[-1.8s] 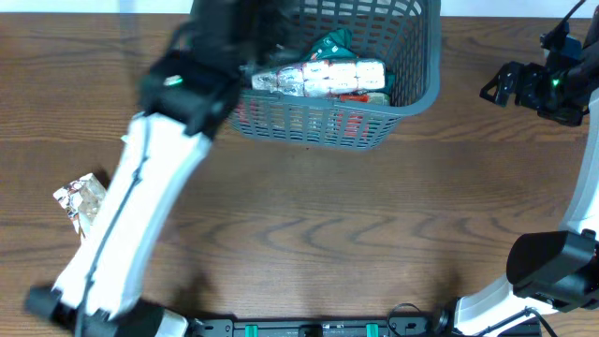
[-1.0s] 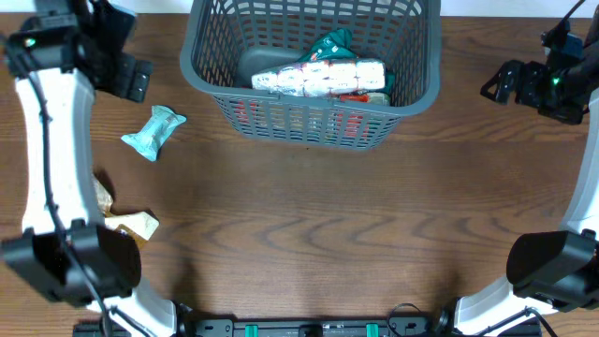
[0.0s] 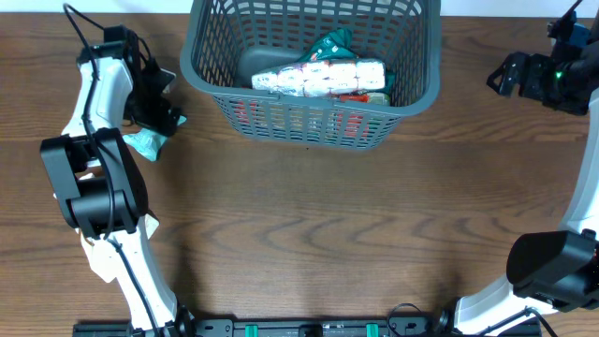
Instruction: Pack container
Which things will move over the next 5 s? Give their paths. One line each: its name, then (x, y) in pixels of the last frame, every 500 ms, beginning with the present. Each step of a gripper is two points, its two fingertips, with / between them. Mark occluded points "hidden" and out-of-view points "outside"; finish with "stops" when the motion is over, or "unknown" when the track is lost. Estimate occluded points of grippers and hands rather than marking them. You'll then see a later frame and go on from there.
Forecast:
light teal packet: (153, 132) (156, 133) (154, 122) (114, 36) (245, 11) (292, 45) hidden (269, 59) stops
left gripper: (137, 112)/(171, 132) (142, 120)/(170, 141) (148, 113)/(163, 125) (103, 37)/(122, 45) (230, 13)/(241, 30) (279, 45)/(288, 58) (262, 41)/(279, 70) (157, 62)/(200, 82) (87, 110)/(141, 113) (79, 167)/(127, 157) (73, 213)/(117, 193)

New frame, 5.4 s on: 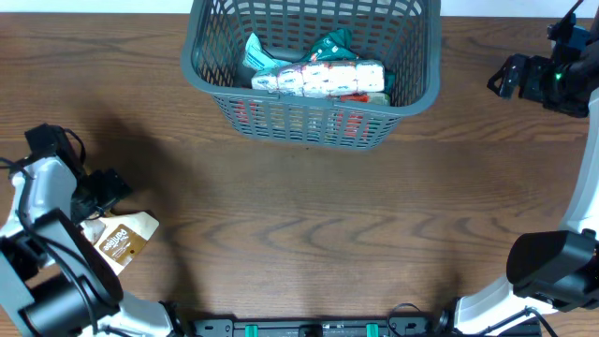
cream pouch with brown label: (105, 226) (107, 218) (116, 205) (126, 75) hidden (273, 17) (266, 38) (263, 50) stops
left gripper: (75, 217)/(120, 194) (83, 216)/(113, 198) (92, 201)/(109, 190) (103, 66)/(122, 73) (218, 12)/(234, 25) (269, 19)/(281, 34) (269, 42)/(285, 66) (221, 9)/(251, 41) (98, 80)/(170, 80) (103, 155)/(175, 155) (100, 170)/(173, 170)
right gripper: (488, 85)/(540, 99) (488, 86)/(540, 100) (486, 90)/(539, 104) (486, 90)/(539, 104) (485, 92)/(538, 106) (485, 93)/(538, 107) (485, 92)/(538, 106) (502, 43)/(558, 58) (487, 36)/(554, 47) (487, 99)/(550, 122) (468, 142)/(533, 160)

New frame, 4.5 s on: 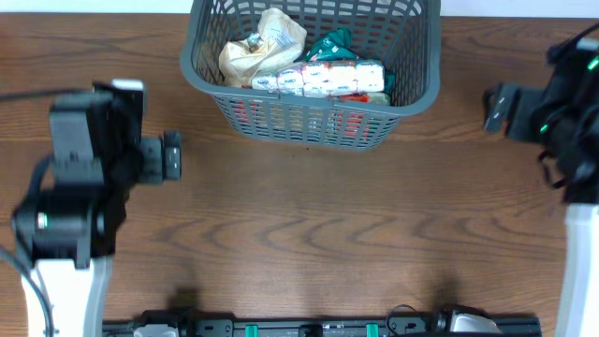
left gripper: (103, 155)/(175, 155) (100, 170)/(173, 170) (98, 185)/(171, 185) (95, 197)/(169, 197) (95, 197)/(169, 197) (95, 197)/(169, 197) (95, 197)/(169, 197) (95, 197)/(169, 197) (95, 197)/(169, 197) (99, 207)/(173, 207) (131, 195)/(192, 193)
right gripper: (487, 99)/(550, 122) (468, 142)/(533, 160) (449, 185)/(516, 199) (431, 221)/(500, 231) (415, 235)/(475, 234) (404, 192)/(471, 182) (408, 189)/(474, 184) stops

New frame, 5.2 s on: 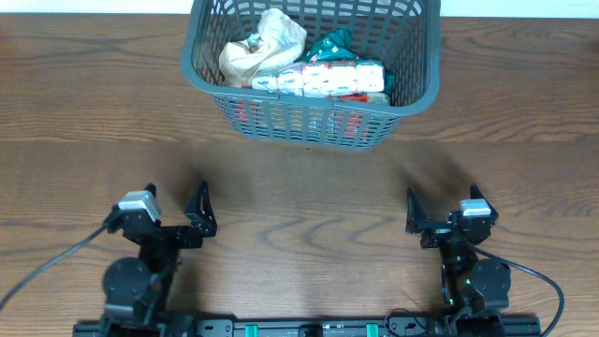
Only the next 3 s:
left gripper: (151, 184)/(204, 181) (164, 191)/(210, 186) (167, 187)/(220, 192) stops

